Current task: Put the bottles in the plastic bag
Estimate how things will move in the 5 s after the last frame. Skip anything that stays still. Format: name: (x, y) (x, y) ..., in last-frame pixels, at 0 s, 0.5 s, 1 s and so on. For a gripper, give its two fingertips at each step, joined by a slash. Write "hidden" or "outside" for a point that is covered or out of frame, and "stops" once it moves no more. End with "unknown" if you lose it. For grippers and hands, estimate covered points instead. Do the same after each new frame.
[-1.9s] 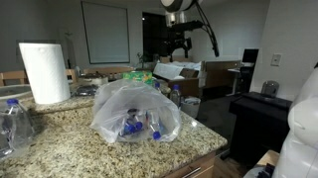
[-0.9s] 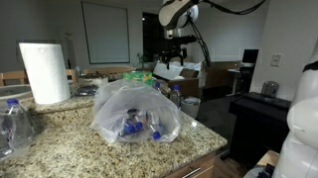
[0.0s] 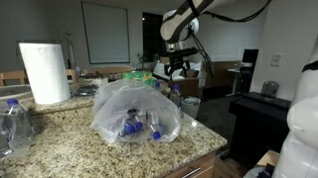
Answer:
clear water bottle with blue cap: (175, 98) (175, 98) (175, 98) (175, 98) (175, 98) (175, 98) (175, 98) (175, 96) (177, 90) (165, 73) (154, 73)
gripper: (185, 77)/(172, 81) (187, 83)/(173, 85) (187, 82)/(173, 85) (184, 87)/(170, 90) (184, 90)/(171, 93) (181, 90)/(168, 92) (179, 90)/(170, 91) (178, 89)/(173, 90) (182, 81)/(177, 81) (173, 59)/(167, 59) (152, 53)/(144, 54)

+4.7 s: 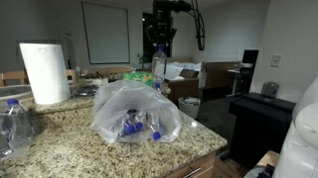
clear water bottle with blue cap: (160, 64) (149, 81) (140, 91) (133, 97) (126, 103) (125, 107) (125, 111) (128, 114) (132, 117) (134, 118) (135, 119)
gripper: (164, 51)/(157, 52) (148, 62)/(139, 63) (150, 83)/(142, 87) (138, 102)/(130, 105) (131, 86)/(124, 88) (139, 95)/(132, 99) (142, 107)/(136, 111) (147, 111)/(136, 116) (149, 108)/(132, 113) (153, 118)/(135, 123) (154, 116)/(133, 121)

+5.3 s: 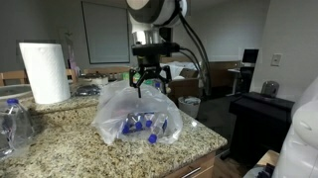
clear water bottle with blue cap: (157, 94) (157, 94) (157, 94) (157, 94) (157, 94) (157, 94) (158, 94) (162, 92) (166, 80) (164, 65) (165, 70)
gripper: (164, 94)/(142, 97) (175, 74)/(154, 76) (176, 71)/(159, 72) (171, 79)/(157, 80) (164, 82)/(151, 82) (163, 85)/(152, 85) (161, 87)/(156, 87) (165, 85)/(160, 86) (169, 71)/(164, 72) (168, 52)/(162, 53) (168, 47)/(161, 49)

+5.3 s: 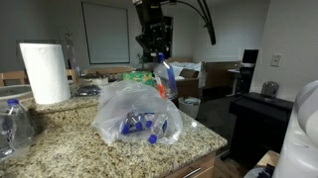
clear water bottle with blue cap: (165, 78) (156, 101) (135, 116) (127, 109) (126, 109) (125, 110) (127, 110) (130, 108) (132, 111) (135, 113) (137, 114)
gripper: (166, 59)/(159, 62) (158, 83)/(151, 88) (137, 100)/(129, 104) (131, 93)/(125, 97) (137, 92)/(132, 97) (142, 98)/(137, 103) (149, 108)/(144, 115) (155, 102)/(144, 115) (156, 97)/(141, 107) (159, 97)/(142, 105) (170, 97)/(153, 108)

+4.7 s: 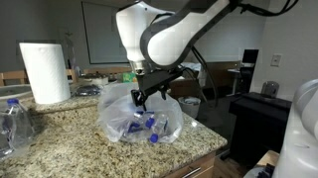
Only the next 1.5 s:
gripper: (163, 99)/(146, 109) (174, 89)/(157, 100) (181, 69)/(165, 75) (191, 64)/(175, 67)

